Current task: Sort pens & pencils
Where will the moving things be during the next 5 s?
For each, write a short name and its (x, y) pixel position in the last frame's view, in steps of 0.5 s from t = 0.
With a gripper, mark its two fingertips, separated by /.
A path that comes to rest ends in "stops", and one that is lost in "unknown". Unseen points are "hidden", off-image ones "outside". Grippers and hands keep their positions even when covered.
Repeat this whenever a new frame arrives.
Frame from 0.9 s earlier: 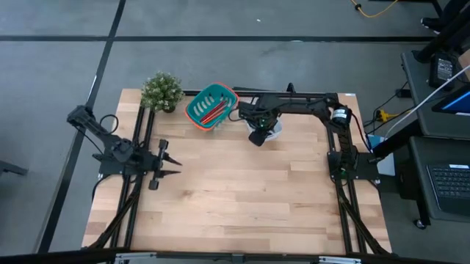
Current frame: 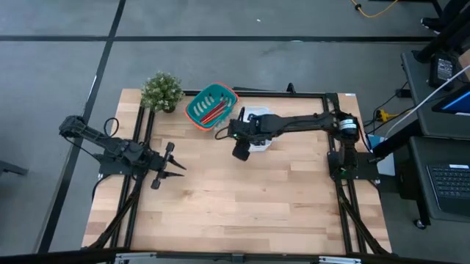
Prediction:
robot's right gripper: (240, 141)/(243, 134) (241, 142)/(242, 134) (274, 156)/(274, 148) (287, 166)/(286, 157) (286, 164)/(286, 157) (287, 152)/(290, 144) (286, 161)/(287, 153) (287, 163)/(287, 155) (295, 158)/(294, 150) stops

